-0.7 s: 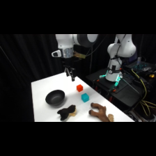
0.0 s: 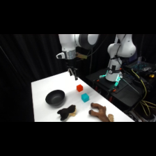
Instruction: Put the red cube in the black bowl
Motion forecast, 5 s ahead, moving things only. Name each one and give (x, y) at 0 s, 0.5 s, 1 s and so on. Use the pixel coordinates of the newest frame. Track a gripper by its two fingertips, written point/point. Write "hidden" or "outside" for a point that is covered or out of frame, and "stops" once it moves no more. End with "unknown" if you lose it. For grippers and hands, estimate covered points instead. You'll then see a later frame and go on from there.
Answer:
red cube: (80, 88) (80, 88) (80, 88) (80, 88) (80, 88) (80, 88) (79, 88) (78, 85) (76, 80) (71, 78) (64, 81)
gripper: (72, 76)/(77, 80) (76, 74)/(81, 78) (77, 77)/(82, 80) (78, 80)/(82, 84) (79, 83)/(83, 86) (78, 85)/(83, 89) (79, 87)/(82, 90) (78, 85)/(80, 88) (77, 79)/(79, 81) (71, 77)/(73, 79) (65, 82)/(67, 84)

